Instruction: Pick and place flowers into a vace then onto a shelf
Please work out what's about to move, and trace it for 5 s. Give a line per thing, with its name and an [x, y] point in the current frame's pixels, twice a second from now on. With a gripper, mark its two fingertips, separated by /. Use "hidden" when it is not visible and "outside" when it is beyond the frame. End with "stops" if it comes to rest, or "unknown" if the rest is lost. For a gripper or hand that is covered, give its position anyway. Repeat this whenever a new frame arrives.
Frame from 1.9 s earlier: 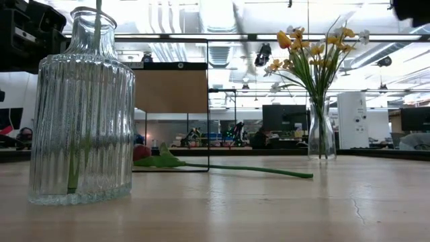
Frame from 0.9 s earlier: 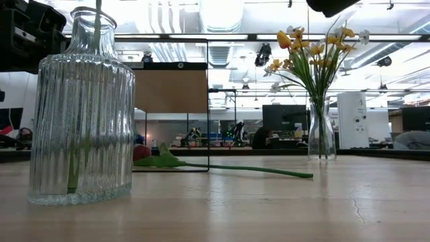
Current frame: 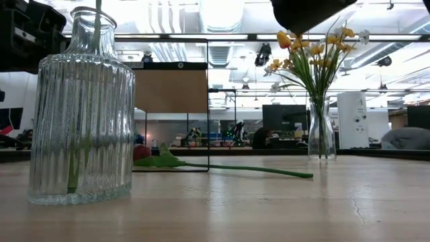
ribbed glass vase: [83, 112] [83, 112] [83, 112] [90, 112] [93, 112] [96, 113] stops
red tulip: [215, 163] [215, 163] [215, 163] [215, 163] [215, 163] [215, 163] [215, 163] [215, 163] [215, 163] [244, 163] [296, 165]
green-stemmed tulip: hidden [87, 2] [105, 10] [109, 37] [111, 41] [112, 45] stops
green-stemmed tulip: [95, 47] [95, 47] [99, 47] [102, 47] [104, 48] stops
right gripper: outside outside outside outside outside outside [209, 41]/[220, 39] [223, 107]/[234, 104] [237, 173]/[247, 169] [276, 173]/[279, 171] [363, 178]/[365, 175]

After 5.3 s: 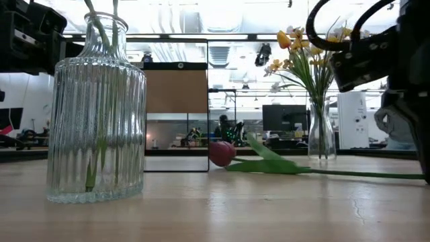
red tulip: [322, 167] [325, 167] [325, 167] [325, 167] [329, 165] [332, 122] [297, 45] [227, 9] [160, 3] [127, 2] [112, 2]
right gripper: [429, 184]/[429, 179] [367, 162]/[371, 157] [268, 141]/[276, 138] [268, 162]/[272, 159] [288, 174]/[292, 170] [307, 132]/[311, 128] [313, 71]/[318, 66] outside outside outside outside

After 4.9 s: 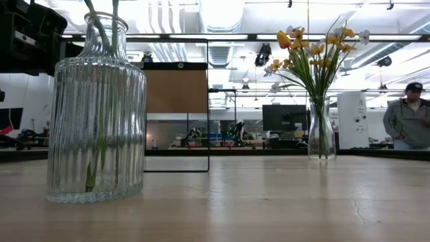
ribbed glass vase: [98, 113] [98, 113] [101, 113] [107, 114] [107, 114] [107, 114] [102, 116] [99, 116] [99, 114] [98, 111] [116, 0]
red tulip: [116, 1] [99, 7] [117, 34] [118, 47] [118, 47] [118, 47] [112, 51] [110, 52] [109, 50] [107, 46] hidden
green-stemmed tulip: [114, 47] [114, 47] [119, 47] [123, 48] [123, 48] [123, 48] [117, 51] [114, 52] [113, 50] [111, 46] hidden
right gripper: outside outside outside outside [155, 20]/[165, 22] [105, 47]/[140, 67] [88, 25]/[126, 56] [74, 30]/[116, 58] [72, 38]/[110, 57] [76, 36]/[104, 48] outside

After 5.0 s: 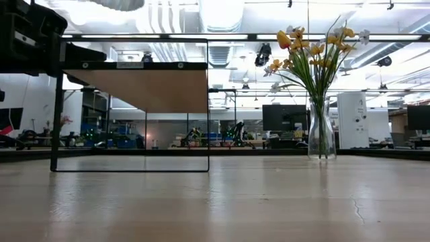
ribbed glass vase: [116, 0] [152, 1] [175, 28] [183, 45] [188, 62] [183, 73] stops
red tulip: hidden [155, 0] [181, 3] [189, 15] [191, 31] [185, 42] stops
green-stemmed tulip: hidden [156, 0] [181, 3] [188, 15] [190, 31] [184, 40] stops
green-stemmed tulip: hidden [148, 0] [177, 3] [183, 15] [185, 30] [177, 39] stops
right gripper: outside outside [173, 1]/[187, 7] [173, 26]/[190, 30] [175, 48]/[192, 51] [173, 61]/[189, 62] [172, 60]/[190, 61] [178, 51]/[192, 58] [204, 54]/[219, 58] [233, 45]/[249, 50] [260, 25]/[277, 34]

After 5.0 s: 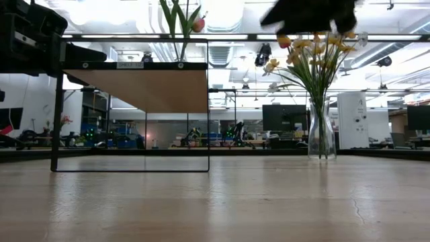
smooth glass vase with yellow and white flowers: [319, 93] [319, 93] [319, 93] [319, 93] [319, 93] [319, 93] [320, 93] [322, 94] [322, 93] [319, 89] [318, 78]
right gripper: [260, 25]/[277, 34] outside [306, 73]/[322, 77] [298, 100]/[321, 103] [310, 99]/[333, 99] [311, 104]/[335, 101] [310, 107]/[333, 105] [308, 110]/[330, 109] [308, 111]/[328, 110] [309, 109]/[326, 107] [308, 99]/[326, 97]

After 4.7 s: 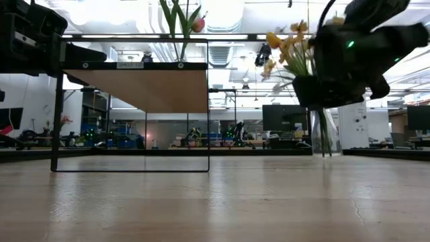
smooth glass vase with yellow and white flowers: [318, 88] [317, 72] [302, 48] [267, 7] [227, 2] [204, 10] [182, 17] [177, 19] stops
right gripper: [309, 108]/[326, 106] [308, 93]/[326, 91] [291, 66]/[312, 69] [267, 1]/[282, 4] outside outside [167, 12]/[187, 26] [166, 9]/[186, 26] [170, 8]/[187, 25] [218, 32]/[230, 41] [277, 61]/[285, 62]

